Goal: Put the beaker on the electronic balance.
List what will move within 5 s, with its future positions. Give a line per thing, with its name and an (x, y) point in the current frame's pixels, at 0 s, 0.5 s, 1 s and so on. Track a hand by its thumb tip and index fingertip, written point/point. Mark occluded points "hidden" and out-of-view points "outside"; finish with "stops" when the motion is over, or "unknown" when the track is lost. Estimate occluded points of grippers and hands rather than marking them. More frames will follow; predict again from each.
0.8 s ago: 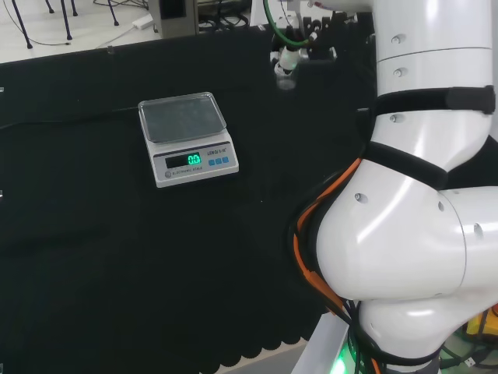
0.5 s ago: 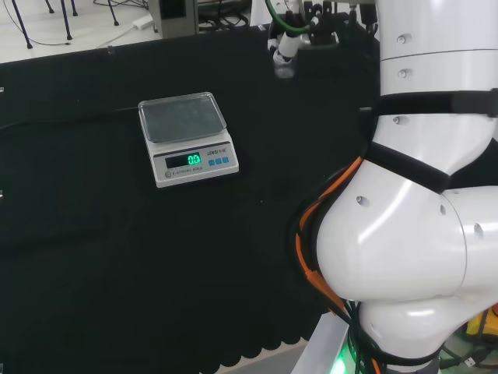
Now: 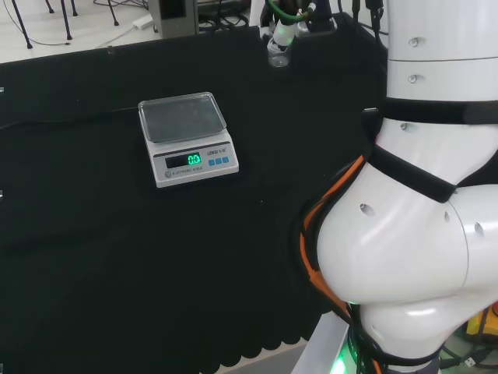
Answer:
clear glass beaker: (279, 52) (256, 49) (233, 50) (209, 66) (192, 78) (185, 87) (185, 96) (186, 104) (186, 108) (177, 106) (179, 109)
robot hand: (272, 48)/(265, 34) (250, 44)/(240, 31) (228, 45)/(215, 32) (205, 63)/(192, 49) (189, 75)/(175, 62) (182, 86)/(168, 73) (184, 95)/(169, 82) (187, 103)/(170, 90) (185, 110)/(169, 97) (176, 108)/(159, 96) (176, 115)/(163, 101)

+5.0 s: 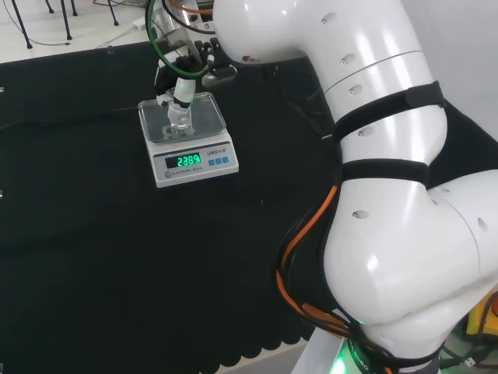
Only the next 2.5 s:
robot hand: (176, 115)/(163, 101) (175, 102)/(159, 81) (174, 89)/(156, 60) (174, 76)/(153, 40) (207, 73)/(199, 44) (233, 71)/(237, 47)

